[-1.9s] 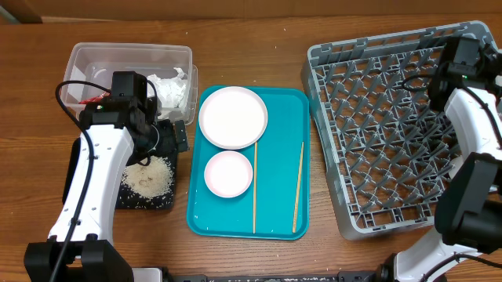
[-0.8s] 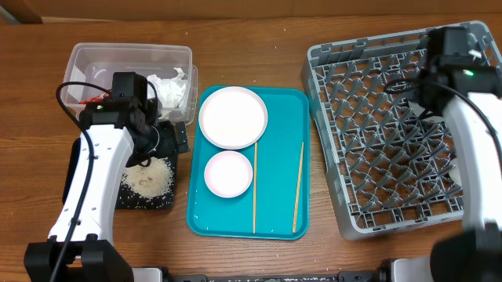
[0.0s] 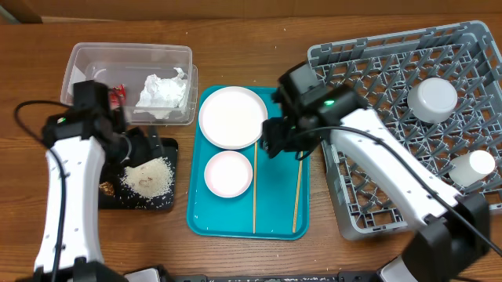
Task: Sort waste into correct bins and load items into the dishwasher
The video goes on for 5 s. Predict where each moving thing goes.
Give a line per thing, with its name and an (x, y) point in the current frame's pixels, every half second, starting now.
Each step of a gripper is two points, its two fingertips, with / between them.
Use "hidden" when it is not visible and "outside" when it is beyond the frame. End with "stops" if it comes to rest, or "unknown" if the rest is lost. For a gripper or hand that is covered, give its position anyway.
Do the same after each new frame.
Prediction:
small pink bowl: (228, 174) (228, 174) hidden hidden (447, 34) (428, 49) (405, 65) hidden hidden hidden (391, 79)
wooden chopstick: (255, 187) (255, 187) (272, 188) (289, 188) (296, 188) stops
robot's right gripper: (262, 146)/(285, 146) (240, 173)/(257, 172) (258, 177)/(258, 177) (377, 60)/(377, 60) (460, 54)/(460, 54) (440, 72)/(440, 72) (413, 90)/(413, 90) (397, 98)/(412, 102) (328, 79)/(350, 87) (258, 106)/(280, 108) (258, 132)/(267, 133)

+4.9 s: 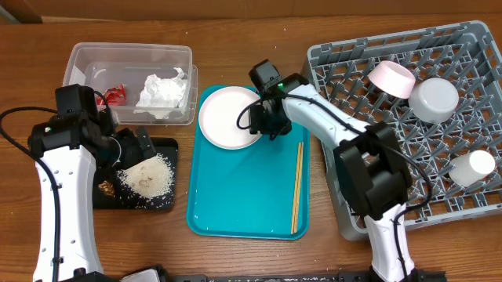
large pink plate: (233, 118) (254, 117) (315, 38) (378, 42) (366, 78) (363, 91) stops
wooden chopstick: (296, 188) (296, 188) (296, 188) (296, 188) (296, 188) (296, 188) (296, 188) (296, 188) (293, 188) (256, 181) (205, 162)
wooden chopstick: (299, 187) (299, 187) (299, 187) (299, 187) (299, 187) (299, 187) (299, 187) (299, 187) (296, 187) (285, 188) (288, 188)
robot's right gripper: (254, 130)/(270, 131) (279, 138)/(279, 138) (372, 46)/(372, 46) (410, 63)/(410, 63) (393, 88)/(394, 89) (364, 82)/(379, 87) (298, 148)/(312, 150) (290, 184)/(303, 187) (289, 195)/(302, 199) (285, 199)/(286, 199) (284, 200)/(290, 201)

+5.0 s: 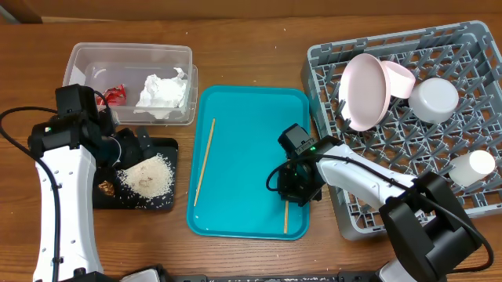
wooden chopstick: (288, 188) (296, 189) (317, 174) (338, 159) (348, 159) (350, 166) stops
robot's right gripper: (284, 200)/(290, 201) (296, 207)/(297, 208) (295, 183)/(295, 183) (344, 158)/(345, 158) (353, 176)/(359, 175) (349, 171)/(363, 170) (263, 119)/(283, 118) (210, 158)/(228, 155) (203, 159)/(222, 156) stops

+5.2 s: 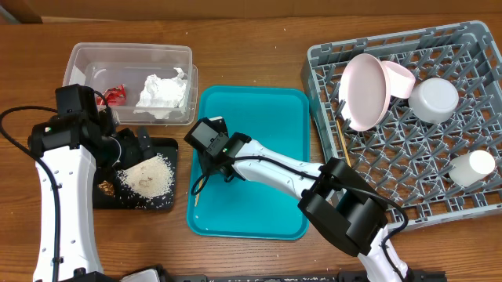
wooden chopstick: (205, 163) (205, 163) (205, 163) (205, 163) (205, 163) (208, 164) (220, 161) (247, 146) (253, 144) (254, 143) (255, 148)
robot's right gripper: (211, 161)/(227, 158) (203, 159)/(219, 155) (183, 159)/(200, 155) (187, 163)/(204, 160) (195, 163)/(195, 163) (202, 169)/(202, 169) (221, 167)/(222, 167) (228, 157)/(238, 151) (246, 142)/(263, 132) (250, 152)/(262, 145) (261, 156)/(263, 155)

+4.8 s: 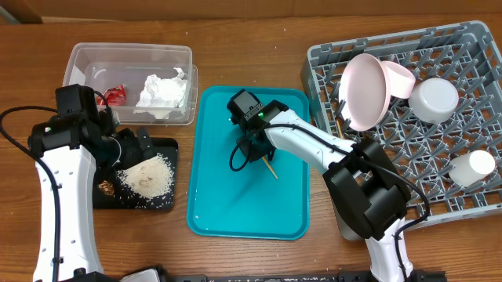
wooden chopstick: (254, 143) (257, 154) (278, 132) (344, 120) (343, 133) (343, 145) (343, 152) stops
robot's right gripper: (256, 152)/(260, 149) (262, 166)/(262, 166) (288, 146)/(288, 146) (348, 131)/(349, 130) (350, 155)/(351, 154) (340, 155)/(353, 153) (324, 123)/(356, 124) (350, 133)/(391, 141) (365, 165)/(408, 170) (365, 165)/(408, 170) (374, 174)/(419, 180)

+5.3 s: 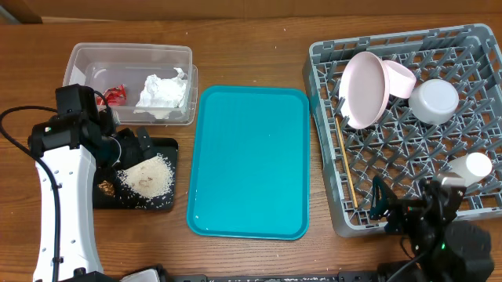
robot's left gripper: (116, 170)/(153, 151) (116, 170)/(153, 151) (116, 170)/(153, 151) (116, 170)/(153, 151) (116, 170)/(153, 151) (116, 170)/(153, 151) (121, 164)/(161, 148) (112, 141)/(157, 131) (124, 159)/(167, 156) (130, 161)/(171, 160) (136, 167)/(176, 165)
robot's right gripper: (376, 177)/(419, 181) (371, 167)/(412, 168) (364, 155)/(405, 152) (363, 159)/(404, 157) stops

